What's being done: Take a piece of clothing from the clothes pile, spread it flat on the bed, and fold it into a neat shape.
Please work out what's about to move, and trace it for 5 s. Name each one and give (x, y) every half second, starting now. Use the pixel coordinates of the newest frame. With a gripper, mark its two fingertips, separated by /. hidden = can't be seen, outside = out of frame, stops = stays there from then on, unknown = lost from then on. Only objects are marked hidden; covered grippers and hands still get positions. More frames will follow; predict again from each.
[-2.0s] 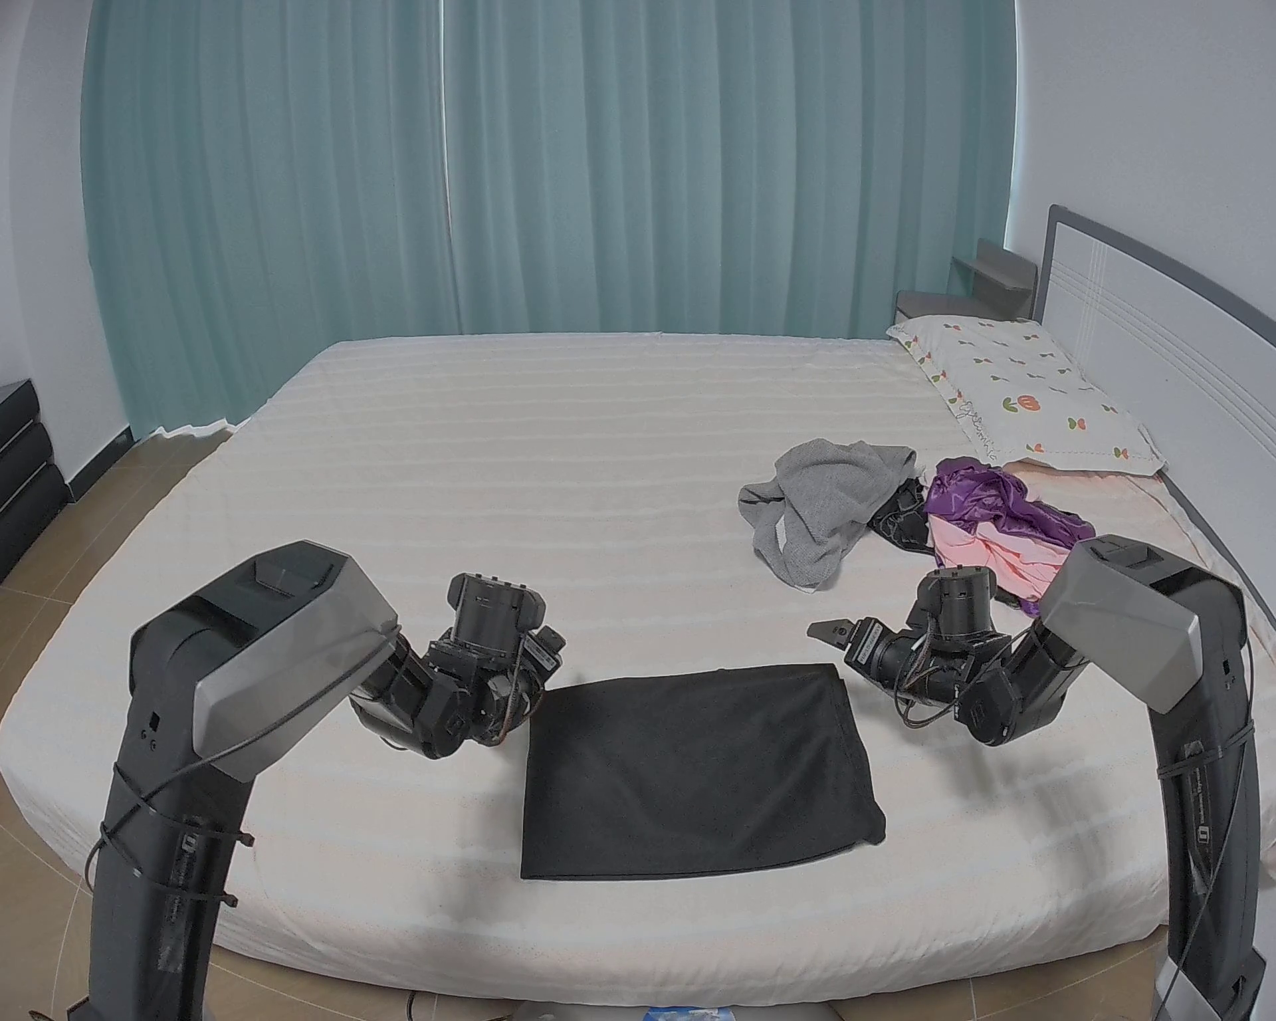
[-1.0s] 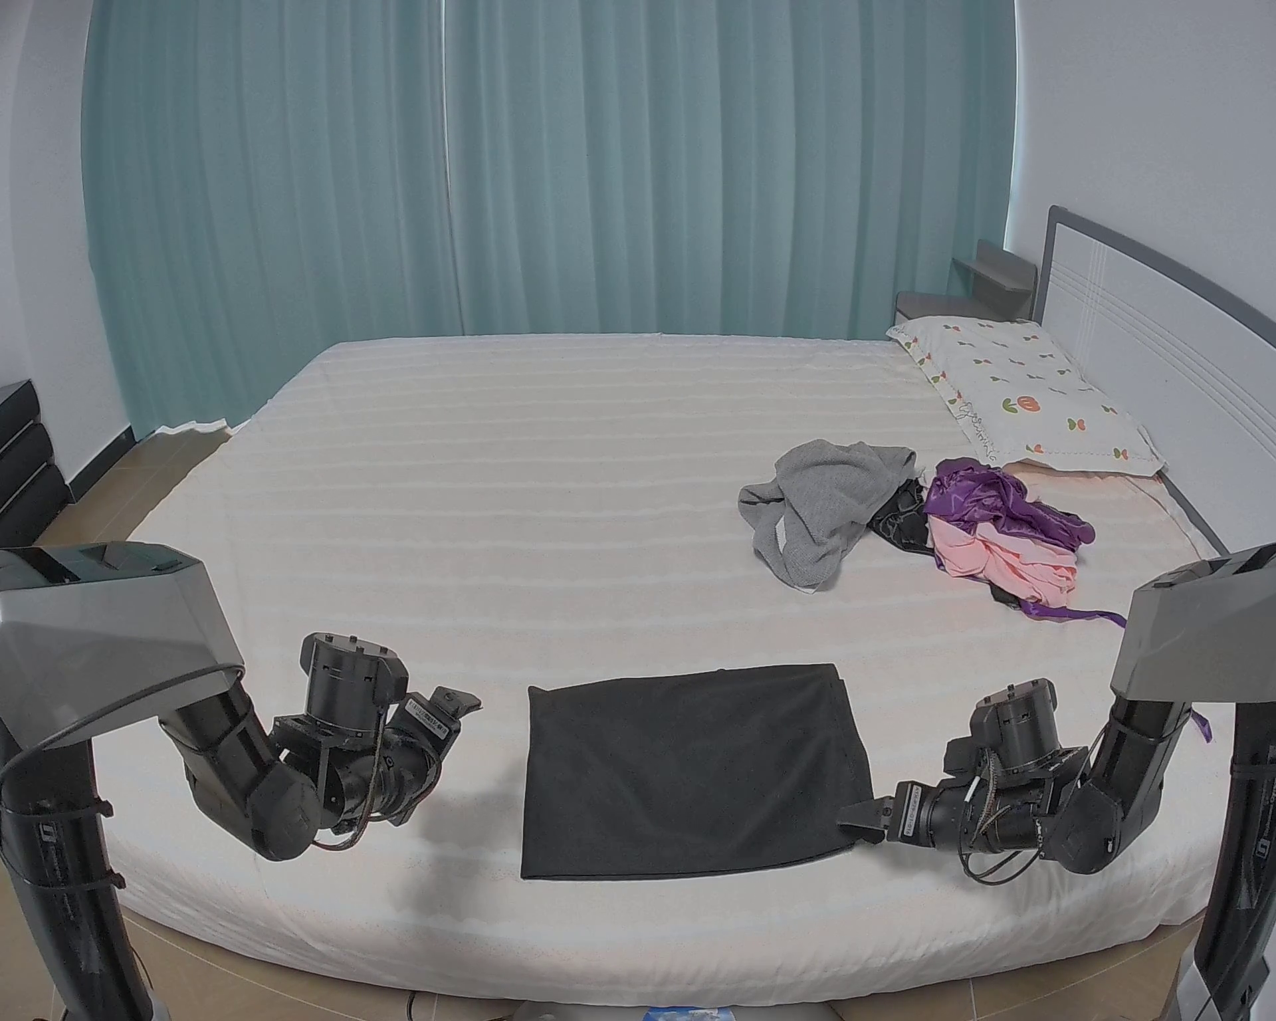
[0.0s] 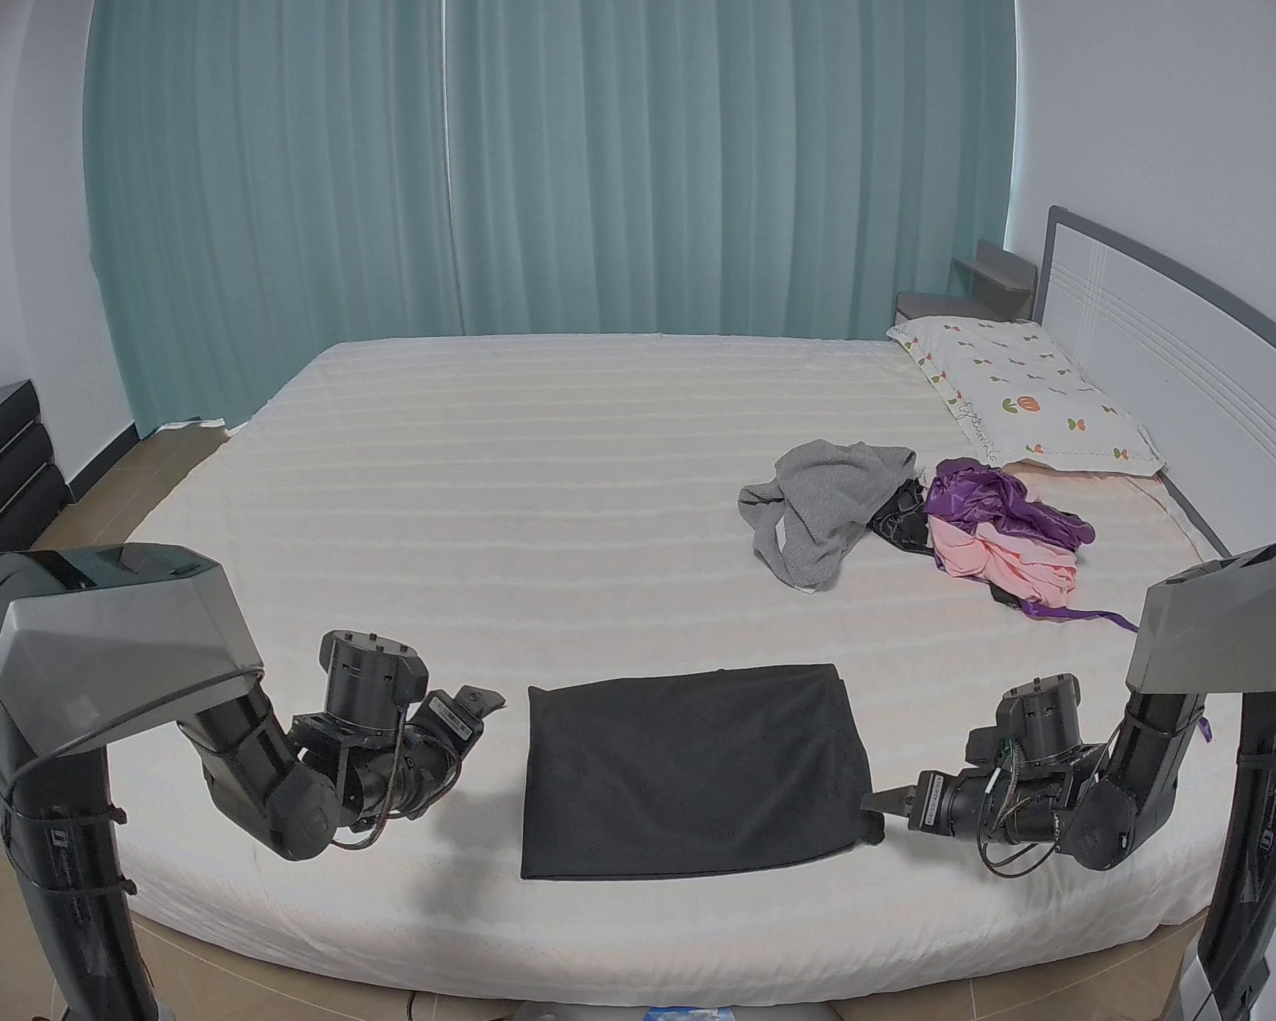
robot's left gripper: (443, 776)/(497, 703) (488, 770)/(568, 736) (519, 761)/(599, 730) (556, 749)/(562, 747) (556, 745)/(561, 742) (552, 744)/(557, 741) (545, 742)/(550, 739) (529, 738)/(533, 735) (520, 733)/(524, 730) (514, 735)/(519, 732) (502, 752)/(546, 724)
robot's right gripper: (868, 804)/(910, 815) (854, 756)/(912, 784) (853, 760)/(910, 788) (854, 758)/(911, 786) stops

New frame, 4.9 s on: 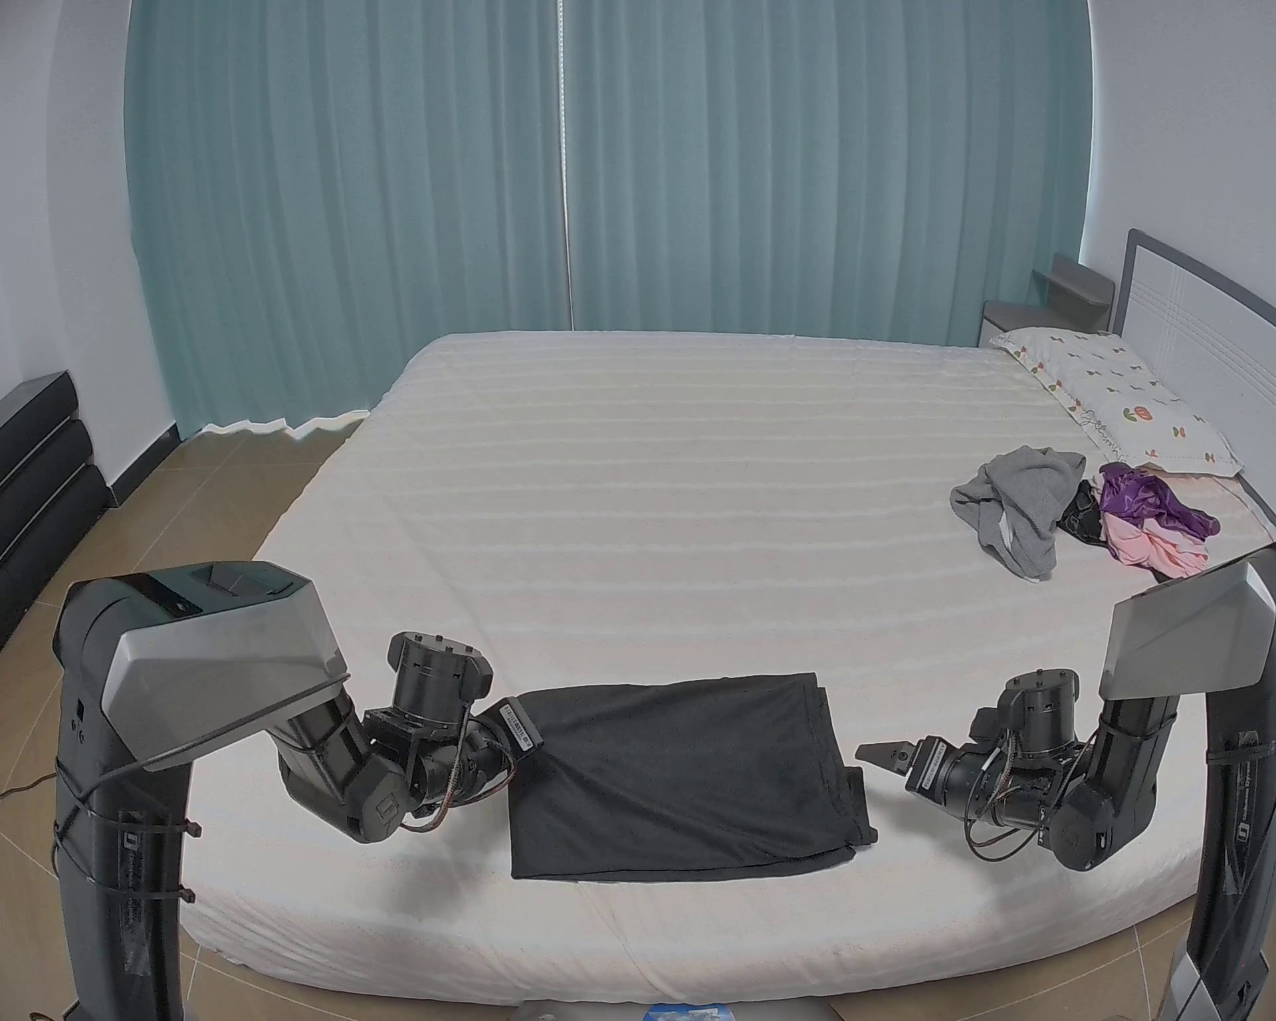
robot's left gripper: (513, 742)/(530, 732) (478, 760)/(545, 709) (434, 726)/(494, 660) (345, 654)/(403, 575) (234, 607)/(299, 535) (127, 624)/(192, 568) (15, 686)/(71, 668) outside/(16, 734) outside outside outside/(29, 801)
robot's right gripper: (861, 752)/(916, 784) (860, 749)/(915, 783) (873, 720)/(929, 755) (931, 654)/(986, 694) (1013, 631)/(1072, 659) (1111, 702)/(1166, 713) (1216, 722)/(1259, 715) (1243, 768)/outside (1254, 865)/outside outside (1260, 800)/outside

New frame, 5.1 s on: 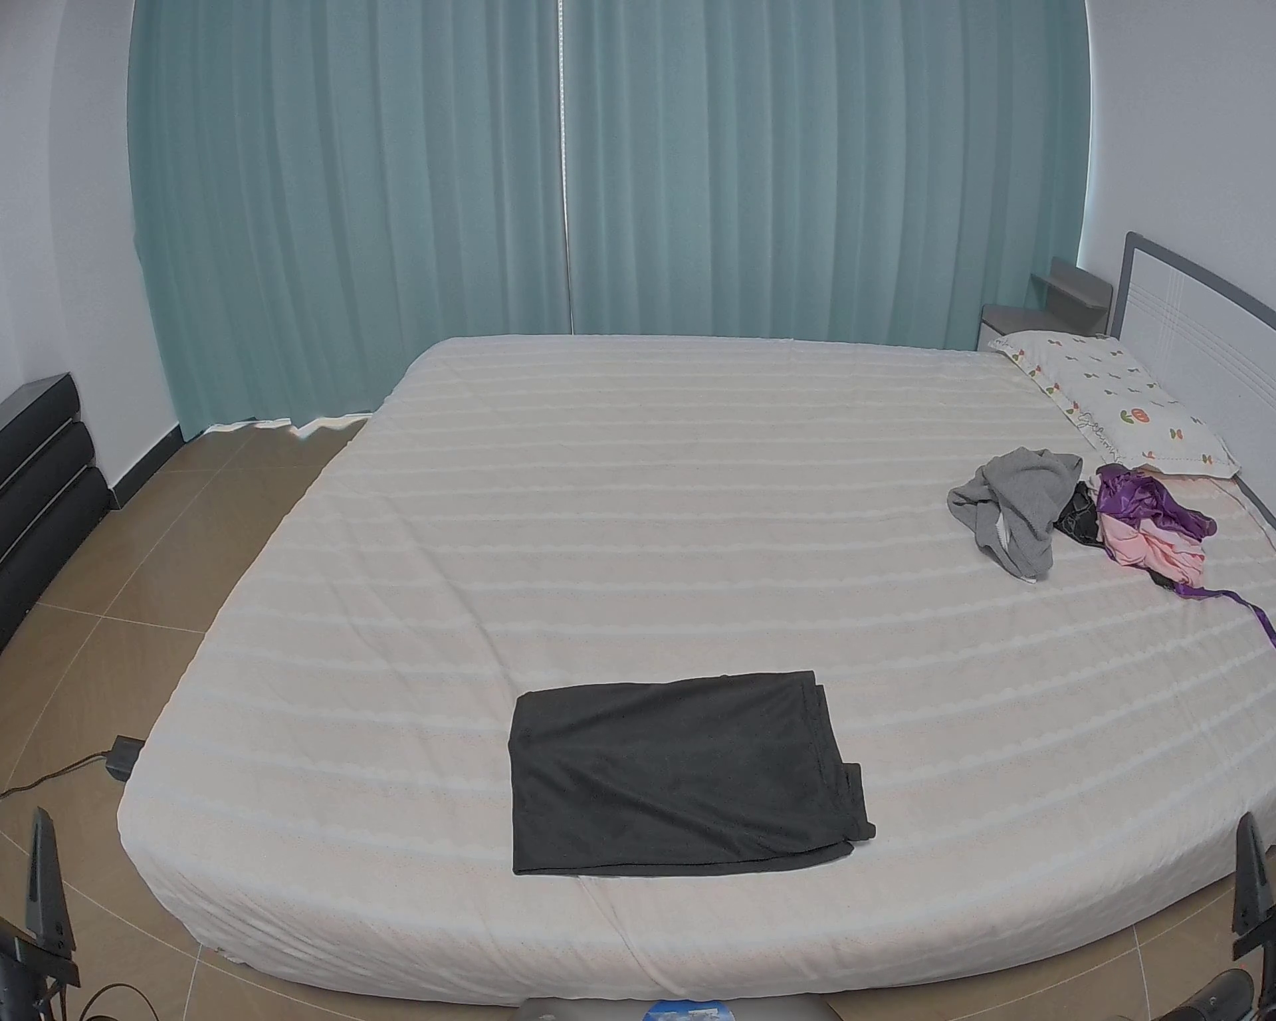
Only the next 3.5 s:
robot's left gripper: outside/(43, 811) (36, 831)/(120, 872) (62, 840)/(150, 899) (60, 840)/(145, 894) (56, 843)/(138, 887) (62, 850)/(152, 899) stops
robot's right gripper: (1248, 810)/outside (1218, 838)/outside (1198, 859)/(1265, 810) (1195, 865)/(1264, 816) (1214, 846)/outside (1214, 846)/outside (1195, 861)/(1264, 815) (1196, 860)/(1265, 812)

